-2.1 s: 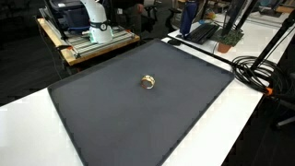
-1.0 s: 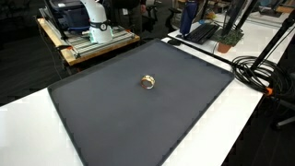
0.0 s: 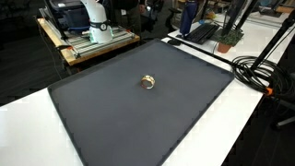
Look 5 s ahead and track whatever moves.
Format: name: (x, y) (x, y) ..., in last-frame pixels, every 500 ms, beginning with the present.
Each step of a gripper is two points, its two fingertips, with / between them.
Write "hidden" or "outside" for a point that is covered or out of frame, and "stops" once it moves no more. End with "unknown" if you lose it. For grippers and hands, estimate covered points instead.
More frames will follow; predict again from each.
gripper: (147, 16)/(153, 19) (149, 16)/(154, 20) (157, 26)/(155, 31) (163, 39)/(155, 43) (164, 50)/(152, 52) (164, 56)/(151, 56) (161, 70)/(147, 65) (162, 73)/(148, 68) (164, 79)/(149, 74) (162, 81)/(152, 78) (161, 86)/(151, 82)

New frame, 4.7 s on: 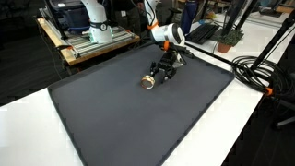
gripper: (162, 83)/(152, 79) (160, 87)/(152, 84) (156, 86)/(156, 86) (157, 86)/(153, 84) (158, 86)/(149, 82) (155, 86)/(145, 81) (151, 86)/(144, 82) (151, 85)/(146, 82) (151, 85)/(146, 82) (151, 84)/(146, 81) (153, 79)/(148, 76)

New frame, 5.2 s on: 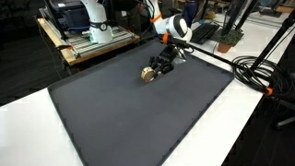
patterned tape roll: (148, 75) (148, 74) (148, 74) (148, 75) (148, 78) (148, 80) (148, 82) (149, 82) (150, 82) (152, 82) (153, 81)
gripper: (154, 77)/(149, 75) (155, 76)/(149, 74) (155, 76)/(149, 74) (155, 77)/(150, 74) (154, 79)/(149, 77) (154, 83)/(149, 80) (154, 84)/(149, 82) (155, 86)/(148, 82) (158, 86)/(146, 80) (163, 81)/(150, 75) (166, 62)/(153, 59)

